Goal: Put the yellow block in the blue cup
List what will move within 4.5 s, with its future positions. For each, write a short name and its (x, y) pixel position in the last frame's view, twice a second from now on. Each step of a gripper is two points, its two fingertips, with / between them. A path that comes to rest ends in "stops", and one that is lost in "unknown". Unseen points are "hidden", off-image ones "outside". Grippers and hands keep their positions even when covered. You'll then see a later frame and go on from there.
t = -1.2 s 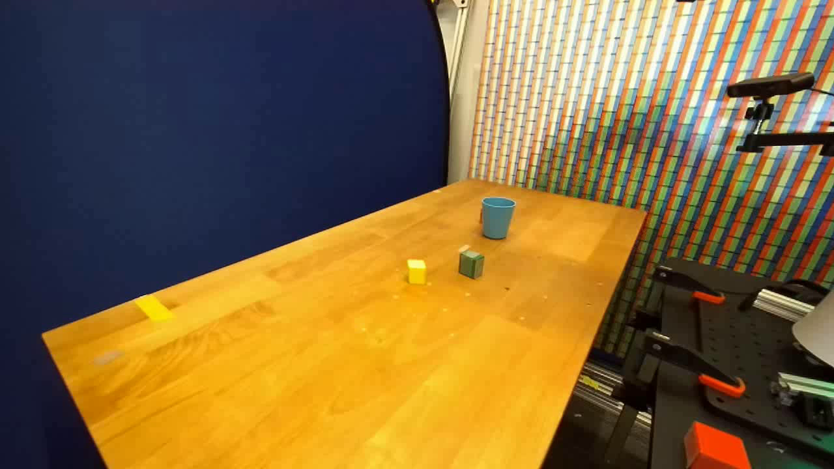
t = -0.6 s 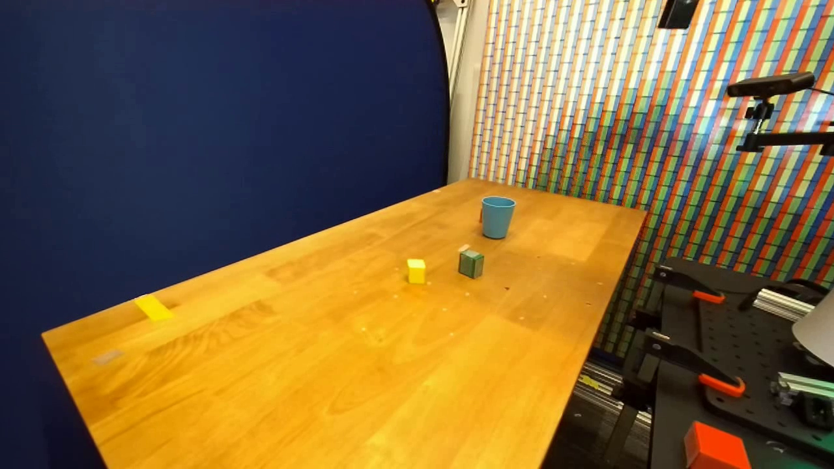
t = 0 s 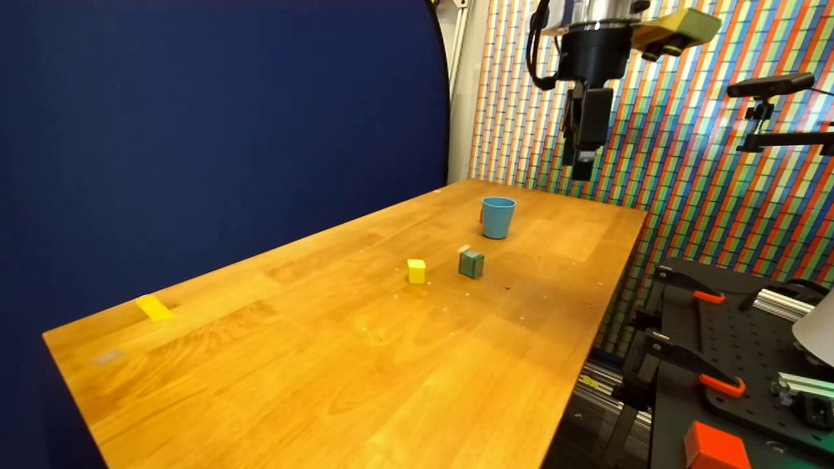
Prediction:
yellow block: (417, 271) (417, 271) (417, 271) (417, 271) (417, 271) (417, 270) (447, 216) hidden hidden hidden
gripper: (568, 164)/(579, 179) (502, 216)/(511, 238) (454, 239)/(462, 263) (433, 257)/(440, 283) (421, 261)/(426, 288) (415, 272)/(418, 286) (443, 219)/(443, 229) (495, 164)/(492, 172) (513, 180)/(509, 189) (515, 179)/(507, 198)

